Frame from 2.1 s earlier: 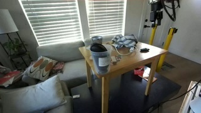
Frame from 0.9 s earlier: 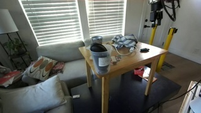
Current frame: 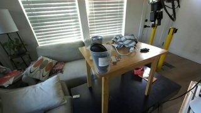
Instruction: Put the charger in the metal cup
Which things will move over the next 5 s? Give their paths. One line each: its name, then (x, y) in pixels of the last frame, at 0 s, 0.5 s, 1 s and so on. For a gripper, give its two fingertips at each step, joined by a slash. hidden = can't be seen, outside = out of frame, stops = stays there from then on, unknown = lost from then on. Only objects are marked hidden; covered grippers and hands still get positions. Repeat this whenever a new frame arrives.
gripper: (159, 25)/(154, 27) (159, 25)/(154, 27) (158, 27)/(151, 29) (150, 32)/(139, 34) (149, 33)/(137, 36) (142, 39)/(131, 40) (140, 43)/(129, 43) (139, 46)/(130, 46) (138, 47)/(129, 47) (137, 49)/(130, 49) (136, 50)/(131, 50)

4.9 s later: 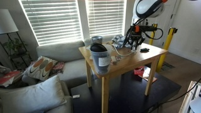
white charger with cable: (127, 51) (125, 50) (119, 43) (114, 37) (108, 29) (94, 16) (86, 17) (90, 20) (91, 24) (93, 32) (92, 34)
gripper: (135, 50)/(132, 50) (134, 50)/(131, 49) (125, 36)/(122, 36) (122, 31)/(119, 31) (116, 17)/(113, 17) (102, 6)/(99, 6) (95, 5)/(92, 5) (97, 7)/(94, 7) (101, 12)/(98, 13) (106, 16)/(103, 17) (104, 18)/(101, 19)

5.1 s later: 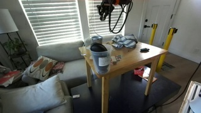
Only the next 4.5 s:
white charger with cable: (92, 34) (92, 38) (91, 41) (90, 43) (90, 44) (90, 44) (90, 46) stops
gripper: (104, 19)/(101, 20) (104, 27)/(101, 28) (103, 33)/(100, 34) (100, 35)/(97, 35) (99, 36)/(96, 37) (100, 37)/(97, 38) (101, 28)/(93, 29) (109, 20)/(100, 21) (128, 12)/(119, 15) (137, 9)/(128, 12)

